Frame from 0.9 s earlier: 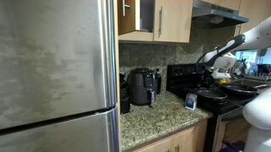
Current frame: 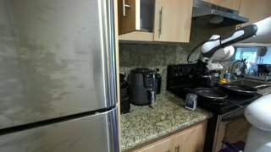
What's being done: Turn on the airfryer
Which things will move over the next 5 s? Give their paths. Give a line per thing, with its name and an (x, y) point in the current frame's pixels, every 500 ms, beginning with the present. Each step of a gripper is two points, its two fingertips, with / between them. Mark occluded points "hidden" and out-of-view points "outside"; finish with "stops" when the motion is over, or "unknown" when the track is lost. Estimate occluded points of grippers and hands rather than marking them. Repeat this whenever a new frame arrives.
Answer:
gripper: (197, 79)/(190, 80) (196, 74)/(190, 75) (180, 90)/(175, 90) (174, 92)/(169, 93) (162, 90)/(155, 92) (157, 86)/(150, 86) (157, 86)/(150, 86) (159, 87)/(151, 87) (159, 92)/(150, 93) (154, 91)/(146, 92) (154, 89)/(145, 90)

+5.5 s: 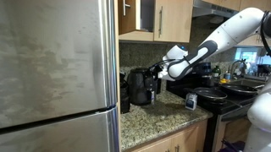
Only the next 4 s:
gripper: (154, 80)/(145, 79) (154, 85)/(146, 84) (150, 87)/(142, 86) (152, 87)/(143, 87) (148, 86)/(140, 85) (148, 85)/(140, 84) (147, 87)/(139, 85) (146, 88)/(138, 86) (155, 89)/(145, 88)

